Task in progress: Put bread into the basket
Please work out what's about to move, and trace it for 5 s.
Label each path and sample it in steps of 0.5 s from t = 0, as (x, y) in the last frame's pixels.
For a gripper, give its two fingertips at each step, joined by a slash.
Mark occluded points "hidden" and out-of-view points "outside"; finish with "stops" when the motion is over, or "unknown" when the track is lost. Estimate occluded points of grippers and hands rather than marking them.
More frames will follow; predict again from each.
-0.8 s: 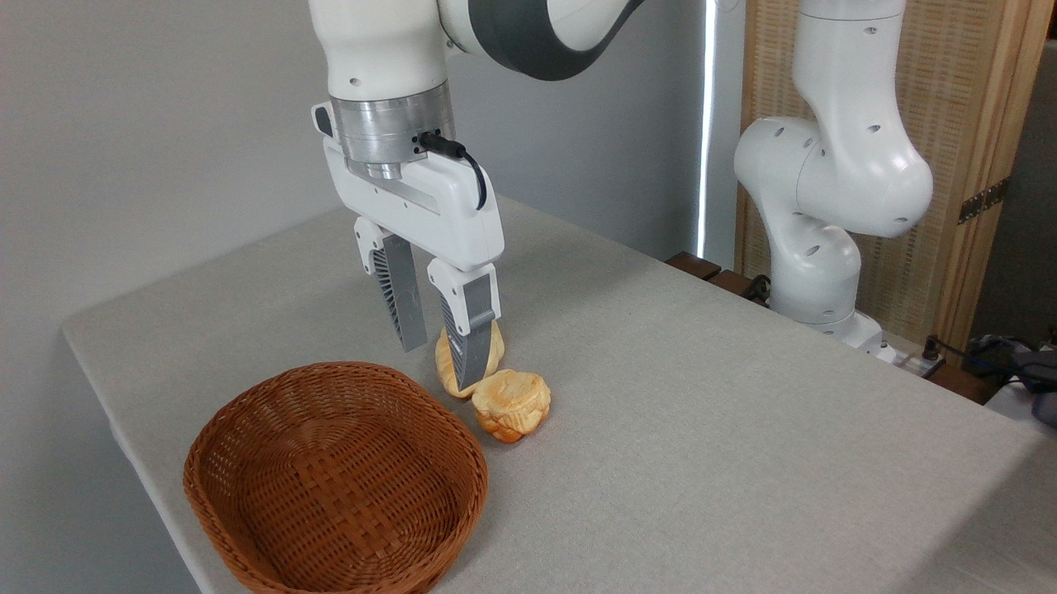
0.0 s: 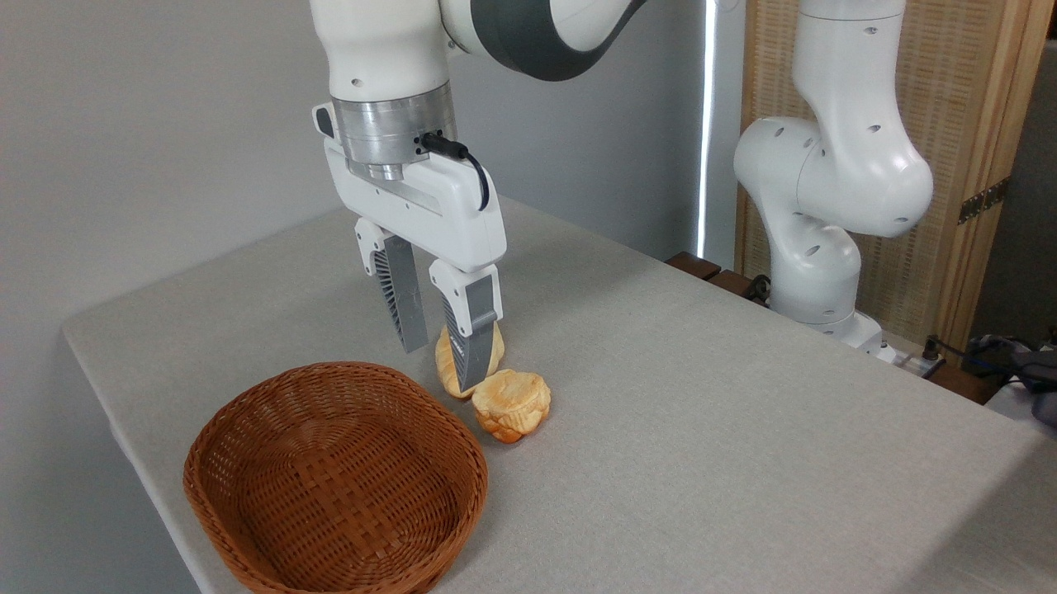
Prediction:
round golden bread bun: (512, 406) (512, 406) (512, 406) (512, 406) (512, 406) (512, 406) (511, 405) (507, 403) (505, 399) (507, 397) (504, 386)
white gripper with grey fingers: (416, 348)/(471, 384) (416, 348)/(471, 384) (418, 348)/(472, 386) (436, 350)/(489, 388) (473, 353)/(520, 392) (504, 366)/(545, 404) (501, 377)/(540, 415) (499, 386)/(537, 422) (496, 386)/(533, 422) (499, 389)/(529, 416) (497, 381)/(520, 401)

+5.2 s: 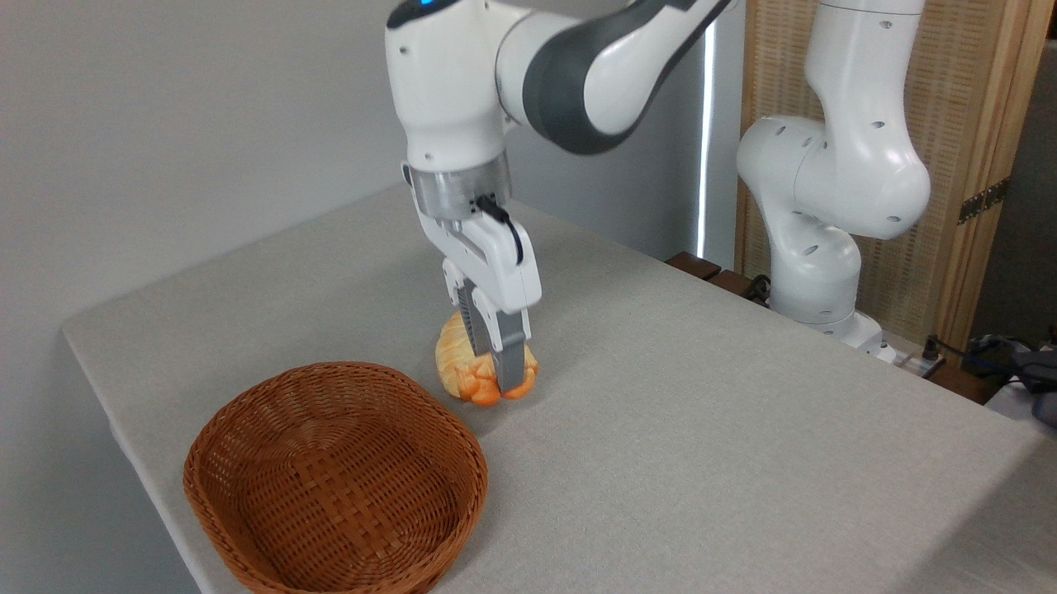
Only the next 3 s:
round golden bread bun: (497, 373) (453, 343) (401, 368) (376, 424) (375, 469) (380, 477) (381, 479)
white gripper with grey fingers: (491, 368)/(512, 388) (445, 338)/(468, 359) (394, 361)/(417, 383) (370, 391)/(397, 422) (366, 391)/(403, 432) (365, 377)/(411, 418) (395, 339)/(450, 376)

